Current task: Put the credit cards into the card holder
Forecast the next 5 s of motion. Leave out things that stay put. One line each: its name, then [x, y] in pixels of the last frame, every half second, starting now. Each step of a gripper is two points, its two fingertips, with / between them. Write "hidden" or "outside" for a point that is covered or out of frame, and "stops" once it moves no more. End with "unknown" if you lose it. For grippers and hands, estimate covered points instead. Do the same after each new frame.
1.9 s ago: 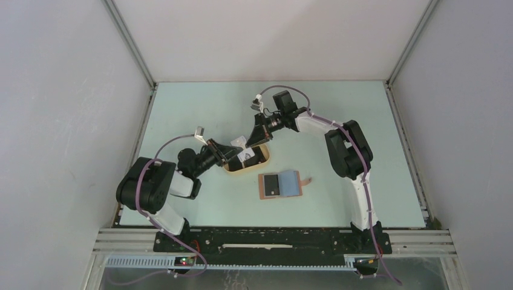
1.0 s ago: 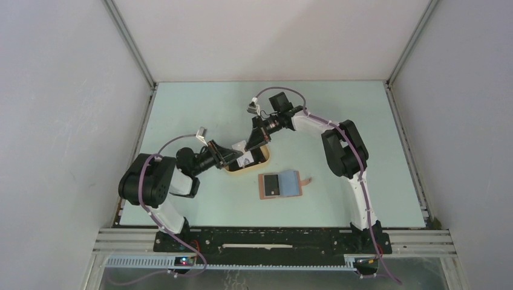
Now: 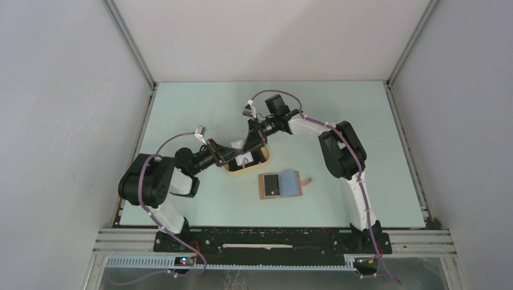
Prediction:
white credit card: [238, 147] [238, 145] [238, 144] [240, 151] [240, 144] [238, 155] [235, 156] stops
robot's left gripper: [242, 150]/[242, 150] [240, 149]/[240, 149] [240, 149]/[240, 148] [231, 152]/[232, 150] [217, 152]/[228, 151] [216, 161]/[229, 158] stops
robot's right gripper: [242, 152]/[243, 153] [243, 153]/[243, 154] [243, 154]/[243, 154] [245, 158]/[245, 158] [246, 149]/[246, 149] [246, 161]/[246, 161] [243, 162]/[243, 162] stops

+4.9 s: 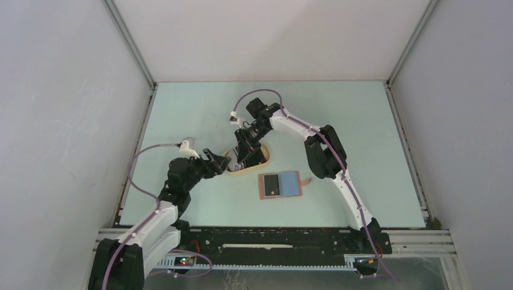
black credit card: [253, 157] [253, 157] [253, 157] [251, 155] [250, 153] [248, 150] [251, 147] [274, 153] [286, 164] stops
robot's left gripper: [217, 161]/[229, 158] [217, 161]/[229, 158] [217, 161]/[229, 158] [217, 161]/[229, 158] [217, 161]/[229, 158] [217, 162]/[229, 159] [217, 159]/[229, 157] [242, 168]/[250, 174] [257, 162]/[264, 174] [272, 162]/[275, 166] [279, 162]/[280, 163]
robot's right gripper: [239, 161]/[241, 161] [241, 161]/[243, 160] [242, 160]/[244, 160] [245, 160]/[245, 160] [249, 159]/[250, 159] [250, 158]/[251, 158] [256, 153]/[256, 153] [277, 155]/[277, 155] [293, 171]/[293, 171] [288, 170]/[288, 170] [287, 171]/[287, 171]

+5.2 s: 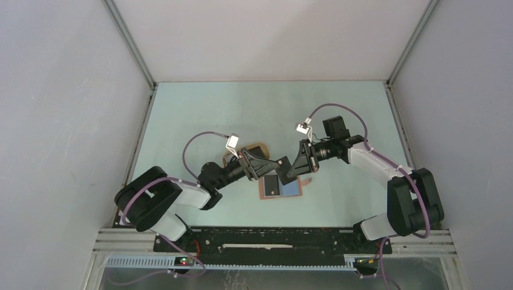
white credit card: hidden hidden [236, 160] [236, 160] [228, 159] [225, 158] stops
black credit card: [285, 170] [286, 172] [270, 176] [252, 173] [249, 175] [256, 178] [264, 179] [267, 179] [269, 179] [272, 179] [273, 181]
tan oval tray: [246, 158] [246, 158] [246, 158] [246, 158] [238, 155] [234, 154] stops
robot's left gripper: [278, 162]/[278, 163] [280, 167]/[280, 167] [264, 170]/[264, 170] [246, 167]/[246, 167] [244, 170]/[244, 170] [248, 172]/[248, 172] [260, 174]/[260, 174] [261, 171]/[261, 171] [265, 173]/[265, 173] [268, 175]/[268, 175] [269, 176]/[269, 176]
robot's right gripper: [287, 175]/[287, 175] [286, 177]/[286, 177] [290, 167]/[293, 158] [273, 160]/[276, 158] [263, 157]/[264, 156] [267, 155]/[268, 154] [294, 158]/[295, 156] [293, 161]/[294, 160] [296, 168]/[297, 167] [296, 168]/[297, 168] [295, 173]/[296, 172]

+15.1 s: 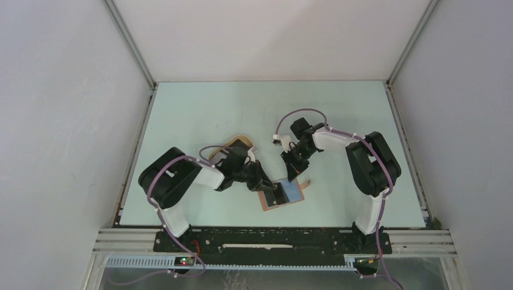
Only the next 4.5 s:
robot's left gripper: [276, 188]/[276, 188] [276, 189]/[276, 188] [276, 189]/[277, 188] [276, 189]/[277, 188] [276, 189]/[277, 188] [276, 189]/[278, 188] [276, 189]/[278, 187] [275, 186]/[279, 184] [274, 176]/[278, 179] [258, 166]/[271, 172]
robot's right gripper: [290, 180]/[290, 180] [290, 178]/[291, 177] [284, 196]/[283, 196] [270, 201]/[270, 201] [272, 197]/[272, 197] [275, 194]/[275, 194] [280, 190]/[280, 190] [286, 185]/[286, 183] [296, 184]/[298, 171] [291, 184]/[296, 180]

